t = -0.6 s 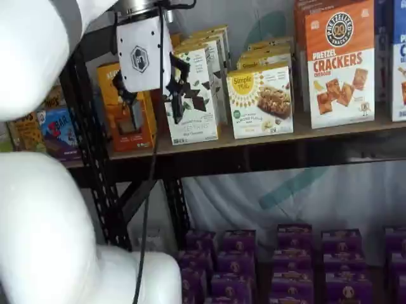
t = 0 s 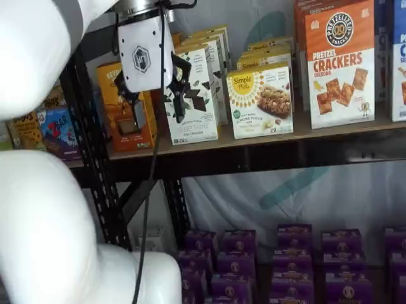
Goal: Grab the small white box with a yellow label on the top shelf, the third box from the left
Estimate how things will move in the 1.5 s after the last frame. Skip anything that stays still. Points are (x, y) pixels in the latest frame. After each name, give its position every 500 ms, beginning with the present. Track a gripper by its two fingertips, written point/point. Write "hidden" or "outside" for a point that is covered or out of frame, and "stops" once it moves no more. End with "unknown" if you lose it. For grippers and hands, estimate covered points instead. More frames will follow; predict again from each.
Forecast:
gripper: (143, 125)/(179, 120) (158, 121)/(194, 116) (179, 115)/(215, 110) (199, 106)/(234, 101)

